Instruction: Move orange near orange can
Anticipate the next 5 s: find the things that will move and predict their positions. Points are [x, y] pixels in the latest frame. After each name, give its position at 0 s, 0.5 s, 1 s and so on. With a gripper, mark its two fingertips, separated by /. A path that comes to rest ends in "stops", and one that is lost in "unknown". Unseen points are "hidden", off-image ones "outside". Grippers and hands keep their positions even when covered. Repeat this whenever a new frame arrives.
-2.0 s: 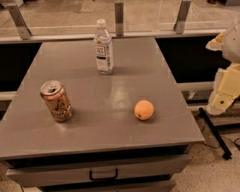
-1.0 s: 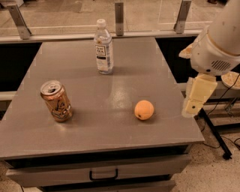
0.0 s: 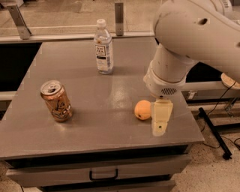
orange fruit: [144, 110] [144, 110] [144, 110] [143, 110] [142, 109] [126, 98] [116, 91] [111, 93] [95, 100] [93, 99] [91, 97]
robot gripper: [157, 134]/[144, 79] [149, 136]/[138, 82] [144, 134]/[136, 84] [142, 125]/[137, 98] [139, 121]/[135, 101] [122, 111]/[118, 91] [111, 104]/[108, 84] [106, 106]/[102, 86] [90, 114]/[85, 92] [88, 113]/[83, 91] [86, 111]/[80, 90]

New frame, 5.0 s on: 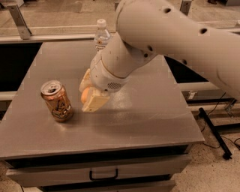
orange fruit: [91, 97] [87, 95] [87, 97] [84, 100] [81, 100] [80, 102] [80, 105] stops
robot gripper: [86, 111]/[80, 90] [82, 108]/[77, 88] [81, 110]/[78, 91] [78, 112]/[74, 93] [76, 113]/[70, 94] [77, 117]/[69, 89] [84, 128]/[68, 72] [87, 124]/[71, 68] [93, 111]/[79, 54] [96, 109]/[82, 52] [104, 102]/[91, 45]

